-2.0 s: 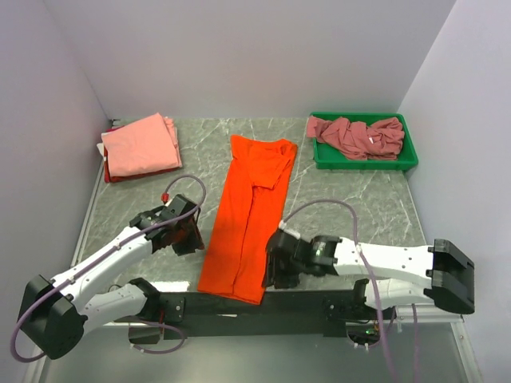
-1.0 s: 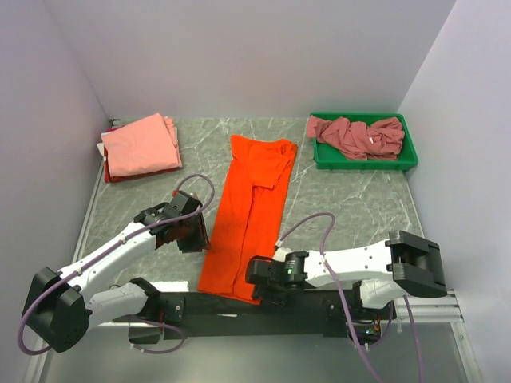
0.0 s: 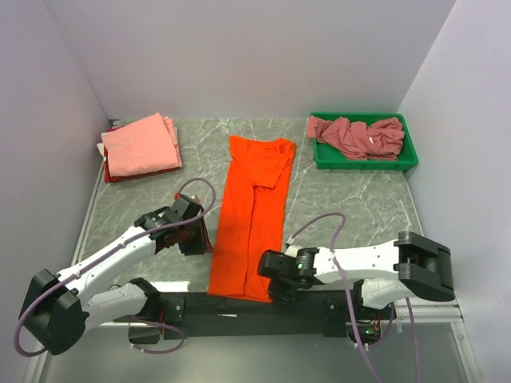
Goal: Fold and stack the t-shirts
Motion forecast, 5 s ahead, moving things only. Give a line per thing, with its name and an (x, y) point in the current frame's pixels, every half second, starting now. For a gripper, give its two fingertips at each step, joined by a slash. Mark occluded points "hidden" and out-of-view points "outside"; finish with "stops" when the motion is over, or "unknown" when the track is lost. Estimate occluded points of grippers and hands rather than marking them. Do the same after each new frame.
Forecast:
orange t-shirt: (252, 218) (258, 216) (258, 216) (258, 215) (259, 213) (259, 203) (259, 194) (259, 187) stops
robot's left gripper: (205, 252)/(212, 250) (222, 281)/(229, 279) (227, 290)/(233, 288) (233, 294)/(235, 293) (233, 286)/(233, 286) (239, 258)/(239, 258) (235, 218)/(235, 218) (233, 193)/(233, 193) (227, 195)/(233, 191) (219, 196)/(231, 190) (218, 221)/(230, 216)
robot's right gripper: (272, 296)/(272, 296) (291, 285)/(291, 285) (292, 286)/(292, 286) (291, 287)/(291, 287) (287, 282)/(287, 282) (290, 255)/(290, 255) (288, 221)/(288, 221) (282, 194)/(282, 194) (283, 192)/(287, 193) (272, 191)/(280, 193) (273, 226)/(279, 227)

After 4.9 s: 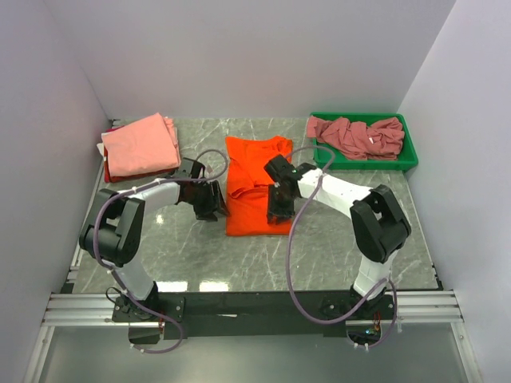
orange t-shirt: (259, 187) (259, 187) (259, 187) (259, 187) (259, 187) (259, 187) (259, 187) (258, 185) (258, 192) (257, 211) (258, 209)
robot's left gripper: (218, 219)/(229, 214) (222, 223)/(233, 218) (220, 224)/(232, 219) (219, 224)/(231, 220) (221, 234)/(232, 230) (225, 236)/(232, 233) (229, 236)/(230, 235) (227, 234)/(227, 234) (225, 232)/(225, 232) (224, 246)/(224, 246) (227, 221)/(227, 221)
robot's right gripper: (269, 221)/(276, 222) (280, 228)/(293, 231) (282, 224)/(294, 228) (286, 232)/(292, 234) (287, 234)/(287, 234) (286, 236)/(286, 236) (286, 236)/(286, 236) (289, 234)/(289, 234) (295, 226)/(295, 226) (299, 246)/(299, 246) (300, 219)/(300, 219)

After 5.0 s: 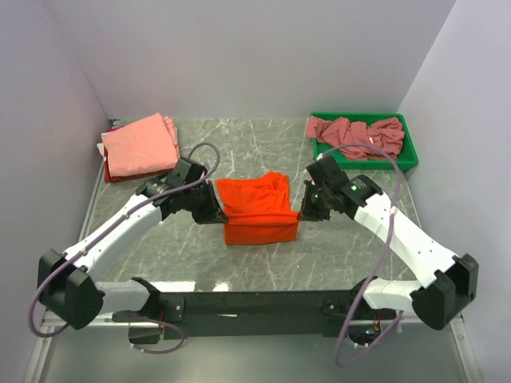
orange t-shirt: (258, 208) (259, 206) (256, 202) (255, 201) (255, 200) (255, 199) (255, 199) (255, 199) (257, 199) (260, 200) (253, 195)
robot's left gripper: (227, 220)/(227, 220) (227, 199)/(227, 199) (222, 186)/(222, 186) (223, 184)/(223, 184) (209, 179)/(221, 170) (208, 196)/(220, 186) (215, 207)/(226, 199) (218, 205)/(229, 198) (226, 203)/(236, 196) (251, 205)/(254, 204) (239, 196)/(239, 196)
robot's right gripper: (299, 217)/(299, 217) (294, 187)/(294, 187) (286, 172)/(286, 172) (284, 174)/(284, 174) (278, 160)/(289, 161) (271, 176)/(282, 177) (258, 204)/(268, 205) (262, 215)/(272, 216) (262, 215)/(272, 216) (263, 215)/(272, 216) (267, 213)/(278, 213)

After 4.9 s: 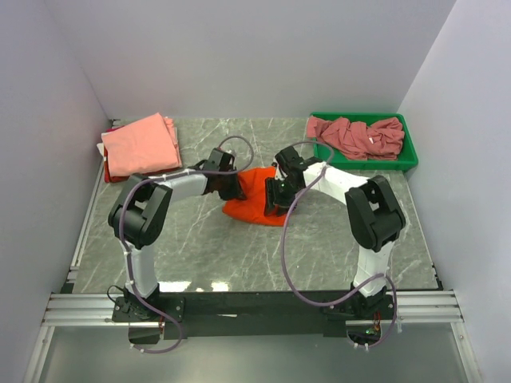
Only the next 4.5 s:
orange t-shirt: (257, 197) (229, 180) (202, 158) (176, 138) (159, 136) (150, 136) (147, 139) (146, 142) stops
robot's left gripper: (244, 198)/(244, 198) (214, 174)/(215, 174) (191, 149)/(192, 149) (172, 130)/(172, 130) (149, 130)/(149, 130) (139, 131)/(140, 131) (130, 136)/(131, 135) (97, 144)/(119, 135) (138, 156)/(162, 147) (194, 195)/(220, 190)
robot's right gripper: (265, 214)/(276, 215) (271, 211)/(282, 211) (272, 213)/(283, 213) (272, 213)/(283, 214) (271, 213)/(282, 214) (271, 214)/(282, 215) (271, 214)/(282, 215) (270, 205)/(282, 206) (281, 204)/(293, 205) (295, 205)/(308, 206)

